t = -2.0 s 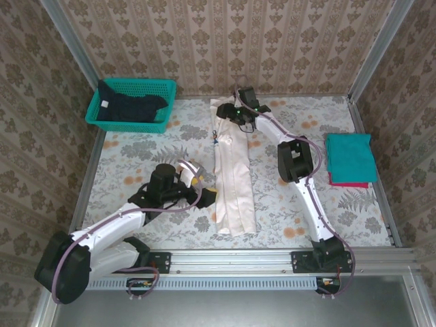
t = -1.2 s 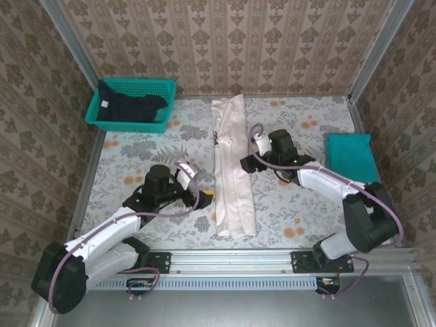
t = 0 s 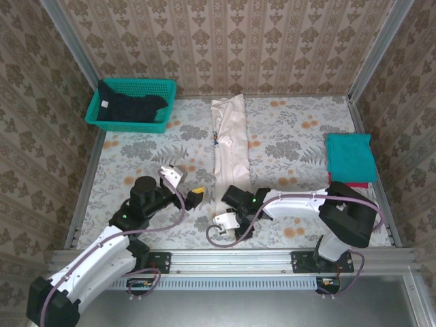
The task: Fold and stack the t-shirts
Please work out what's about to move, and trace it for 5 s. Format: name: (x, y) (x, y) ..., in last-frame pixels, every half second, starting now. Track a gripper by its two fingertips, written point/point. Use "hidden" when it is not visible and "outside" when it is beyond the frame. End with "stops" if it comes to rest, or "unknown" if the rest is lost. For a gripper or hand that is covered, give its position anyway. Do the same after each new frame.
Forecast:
white t-shirt: (232, 167) (232, 164) (232, 153) (232, 141) (232, 139) (232, 137) (232, 136) (232, 136) (232, 136) (233, 138) (235, 143)
robot's right gripper: (237, 236)/(232, 220) (234, 223)/(234, 222) (240, 201)/(240, 200) (231, 163)/(231, 162) (232, 154)/(232, 153) (232, 154)/(232, 154) (231, 156)/(235, 139) (232, 179)/(235, 160) (234, 182)/(235, 169) (234, 173)/(234, 172) (243, 179)/(243, 178)

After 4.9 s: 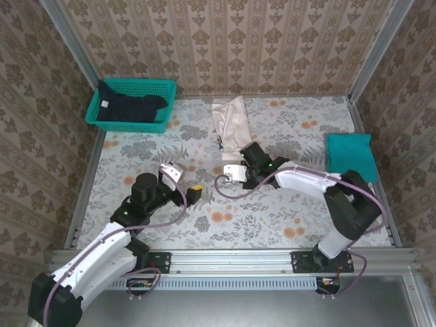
white t-shirt: (234, 141) (238, 150) (242, 159) (243, 161) (243, 161) (244, 165) (245, 168) (245, 168) (246, 169) (245, 170) (243, 167)
robot's left gripper: (181, 170)/(200, 185) (186, 168)/(206, 176) (197, 162)/(213, 163) (220, 161)/(229, 158) (225, 162)/(230, 159) (229, 165)/(229, 165) (228, 176)/(228, 176) (226, 175)/(226, 175) stops
robot's right gripper: (240, 177)/(240, 176) (251, 191)/(251, 190) (250, 189)/(250, 188) (250, 189)/(250, 188) (250, 188)/(250, 187) (251, 187)/(251, 186) (247, 171)/(247, 170) (244, 165)/(244, 164) (248, 188)/(248, 187) (247, 172)/(247, 171) (241, 159)/(241, 158)

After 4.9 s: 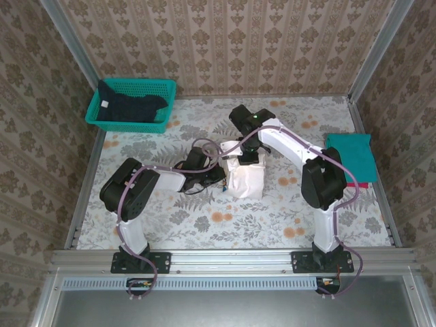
white t-shirt: (244, 168) (240, 164) (238, 164) (238, 164) (238, 162) (236, 160) (235, 158) (234, 158) (226, 162) (215, 166) (217, 166)
robot's left gripper: (224, 175)/(224, 175) (223, 174)/(223, 174) (220, 175)/(220, 175) (220, 175)/(220, 175) (220, 175)/(221, 175) (221, 175)/(222, 175) (222, 175)/(222, 175) (209, 181)/(214, 179) (190, 171)/(204, 167) (181, 168)/(197, 164) (187, 173)/(200, 169)
robot's right gripper: (243, 162)/(243, 161) (234, 152)/(234, 148) (236, 145)/(248, 127) (248, 145)/(264, 148) (248, 151)/(248, 151) (245, 141)/(245, 141) (241, 140)/(242, 140) (244, 130)/(262, 132) (242, 155)/(255, 158) (211, 174)/(226, 174) (225, 170)/(237, 178)

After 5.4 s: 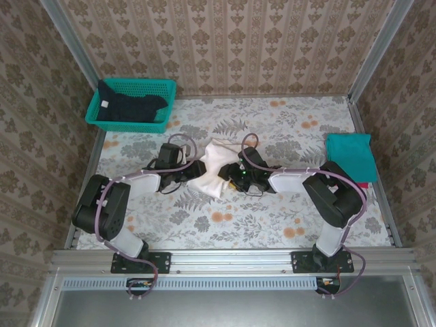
white t-shirt: (217, 167) (214, 166) (213, 165) (213, 164) (219, 165) (225, 167) stops
robot's left gripper: (197, 172)/(205, 169) (200, 173)/(208, 170) (201, 173)/(208, 170) (197, 170)/(205, 165) (217, 179)/(221, 177) (202, 169)/(211, 164) (210, 171)/(217, 167) (207, 169)/(214, 165) (204, 176)/(212, 172) (210, 173)/(216, 170) (218, 170)/(220, 168)
robot's right gripper: (220, 176)/(228, 182) (211, 169)/(218, 176) (212, 167)/(217, 171) (226, 155)/(238, 162) (225, 151)/(230, 154) (232, 151)/(238, 154) (231, 152)/(237, 154) stops

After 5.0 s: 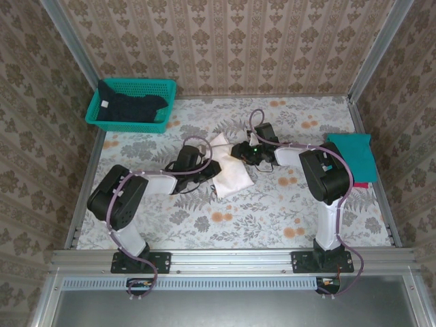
white t-shirt: (228, 167) (228, 169) (228, 169) (226, 169) (223, 169) (222, 169) (223, 169) (223, 169) (237, 166) (274, 159) (309, 152)
robot's left gripper: (218, 169)/(220, 168) (213, 172)/(219, 169) (208, 155)/(216, 152) (212, 156)/(212, 156) (202, 160)/(202, 160) (194, 163)/(204, 158) (202, 161)/(208, 158) (206, 162)/(211, 159) (198, 164)/(212, 159) (192, 149)/(213, 157) (201, 148)/(220, 161)
robot's right gripper: (231, 154)/(237, 158) (236, 160)/(246, 164) (234, 141)/(245, 144) (238, 150)/(238, 150) (228, 145)/(228, 145) (226, 150)/(241, 151) (225, 167)/(240, 167) (218, 168)/(230, 167) (225, 167)/(226, 167) (268, 154)/(270, 153) (311, 149)/(313, 148)

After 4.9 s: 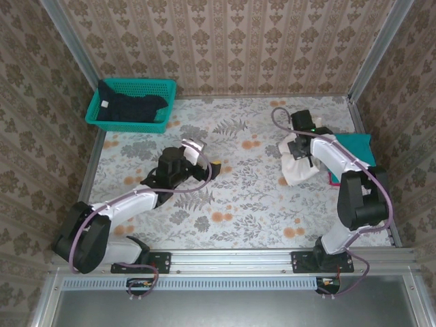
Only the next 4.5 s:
white t-shirt: (303, 154) (333, 146) (344, 149) (351, 150) (358, 152) (359, 151) (359, 151) (360, 154) stops
robot's right gripper: (302, 150)/(304, 149) (333, 139)/(336, 138) (345, 142)/(347, 142) (356, 152)/(359, 152) (363, 138)/(366, 138) (363, 148)/(366, 148) (364, 148)/(367, 148) (356, 136)/(384, 137) (344, 145)/(368, 153) (337, 137)/(362, 145)

